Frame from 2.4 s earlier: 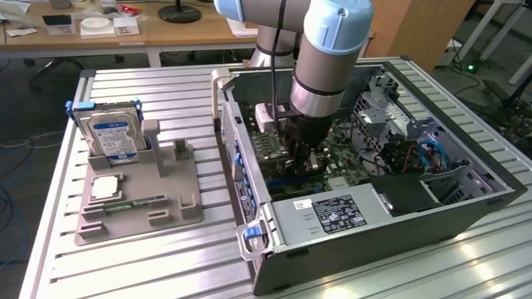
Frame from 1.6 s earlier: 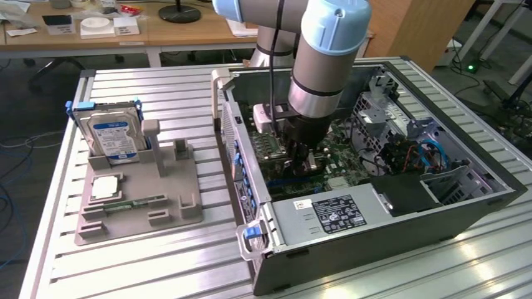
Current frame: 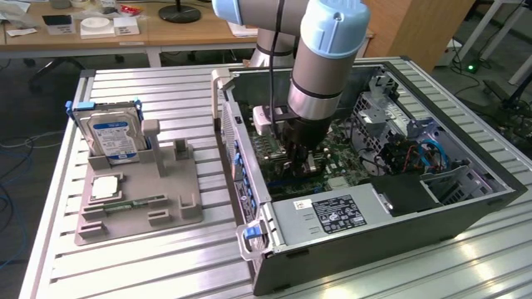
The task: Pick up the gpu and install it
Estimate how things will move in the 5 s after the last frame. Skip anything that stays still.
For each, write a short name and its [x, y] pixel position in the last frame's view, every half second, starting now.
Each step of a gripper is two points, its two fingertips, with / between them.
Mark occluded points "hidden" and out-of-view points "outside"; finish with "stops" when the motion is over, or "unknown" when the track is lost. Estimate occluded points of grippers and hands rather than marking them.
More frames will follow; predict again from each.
gripper: [289, 171]/[292, 179] [289, 173]/[292, 180] [289, 173]/[292, 180] [289, 173]/[291, 180] [289, 167]/[294, 180] [291, 162]/[296, 175] [293, 157]/[298, 169] [294, 153]/[299, 166] [295, 156]/[298, 163] stops

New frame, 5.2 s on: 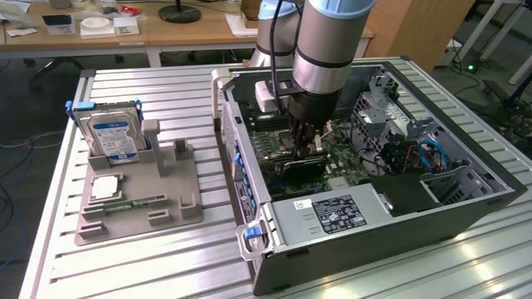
gripper: [297, 159]/[297, 159] [297, 159]/[297, 160] [297, 159]/[297, 159] [296, 158]/[296, 158] [291, 158]/[291, 159] [287, 159]/[288, 159] [287, 157]/[287, 157] [283, 157]/[284, 157] [278, 157]/[279, 157] stops

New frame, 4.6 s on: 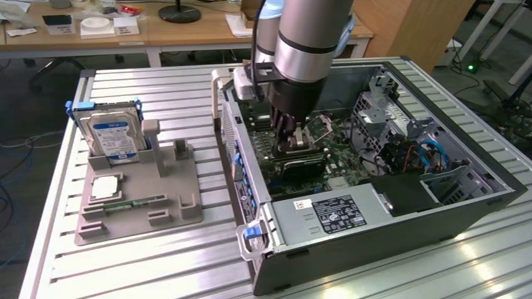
gripper: [278, 155]/[278, 155] [276, 155]/[276, 156] [274, 156]/[274, 156] [267, 156]/[268, 157] [264, 157]/[264, 157] [260, 157]/[260, 157] [256, 158]/[257, 158] [256, 160]/[256, 160] [258, 163]/[258, 163] stops

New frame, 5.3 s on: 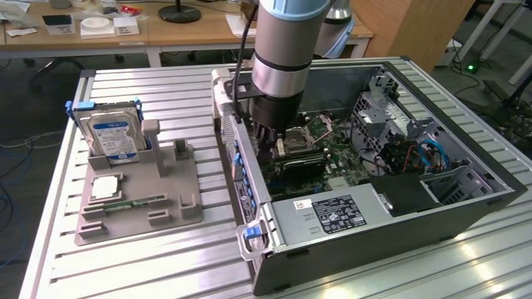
gripper: [263, 163]/[263, 164] [263, 164]/[263, 164] [262, 166]/[263, 166] [263, 165]/[263, 165] [263, 161]/[263, 161] [264, 160]/[264, 161] [267, 160]/[267, 160] [278, 158]/[278, 158] [284, 157]/[284, 157] [289, 157]/[289, 157] [292, 157]/[292, 157]

